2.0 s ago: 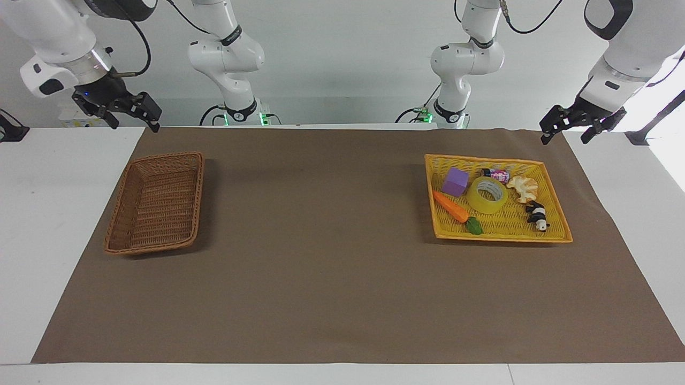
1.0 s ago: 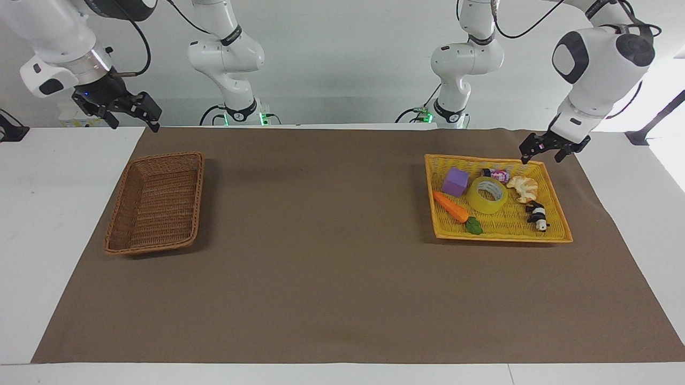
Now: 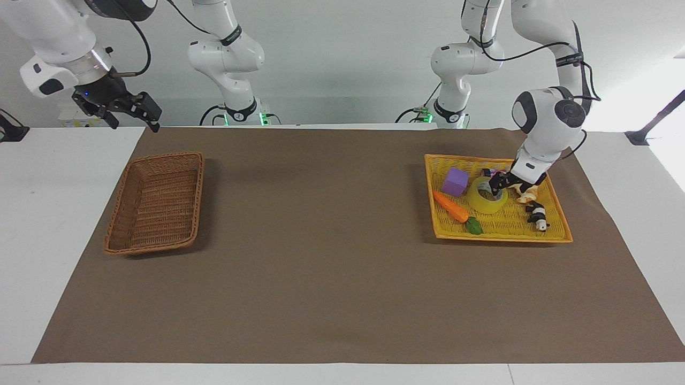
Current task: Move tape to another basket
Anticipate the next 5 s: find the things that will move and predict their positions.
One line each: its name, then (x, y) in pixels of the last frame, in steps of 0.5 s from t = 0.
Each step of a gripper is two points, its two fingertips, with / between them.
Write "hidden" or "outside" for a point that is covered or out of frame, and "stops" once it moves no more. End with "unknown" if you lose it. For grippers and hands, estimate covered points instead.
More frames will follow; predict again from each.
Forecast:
yellow tape roll: (487, 195) (487, 195) (489, 194) (495, 190) (402, 184) (353, 167) (327, 159) (322, 155) stops
robot's left gripper: (495, 194)/(521, 192) (493, 197)/(506, 196) (496, 198)/(503, 198) (505, 194)/(511, 194) (407, 191)/(412, 191) (357, 175)/(362, 176) (329, 166)/(334, 167) (326, 163)/(331, 165) stops
robot's right gripper: (117, 126)/(156, 129) (117, 126)/(156, 129) (117, 126)/(156, 129) (117, 126)/(156, 129) (122, 128)/(161, 129) (181, 135)/(207, 116) (222, 139)/(242, 117) (226, 139)/(247, 117) (280, 150)/(305, 131) (290, 152)/(315, 133) (297, 156)/(322, 137)

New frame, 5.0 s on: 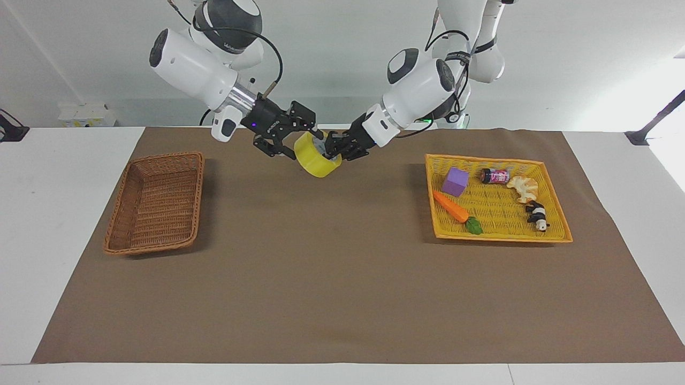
yellow tape roll: (318, 153) (318, 153) (316, 152) (299, 155) (219, 157) (164, 164) (165, 180) (169, 189) (165, 194) (158, 200) (154, 207)
robot's left gripper: (322, 161)/(328, 163) (323, 161)/(328, 163) (321, 160)/(327, 162) (338, 140)/(361, 147) (444, 148)/(471, 148) (526, 151)/(554, 149) (541, 152)/(567, 149) (542, 155)/(570, 152) (554, 153)/(583, 150) (551, 149)/(582, 146) (540, 147)/(574, 144)
robot's right gripper: (297, 156)/(322, 137) (301, 156)/(316, 144) (300, 155)/(313, 143) (288, 157)/(301, 146) (200, 161)/(210, 152) (141, 164)/(149, 155) (148, 183)/(155, 174) (154, 194)/(161, 184) (153, 198)/(160, 188) (140, 203)/(154, 185) (129, 204)/(147, 184)

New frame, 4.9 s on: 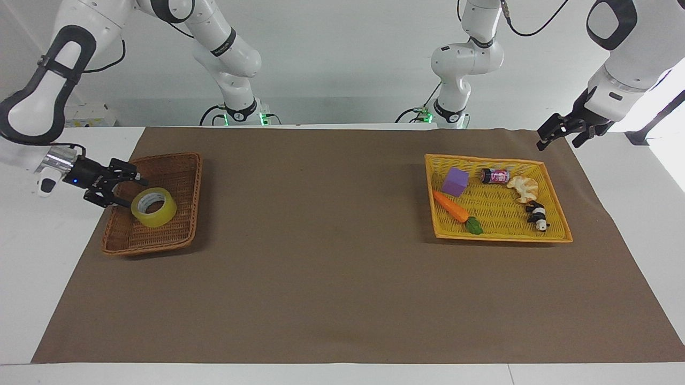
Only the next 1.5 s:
robot's right gripper: (131, 205)/(148, 185) (122, 195)/(148, 174) (133, 161)/(168, 154) (118, 132)/(157, 133)

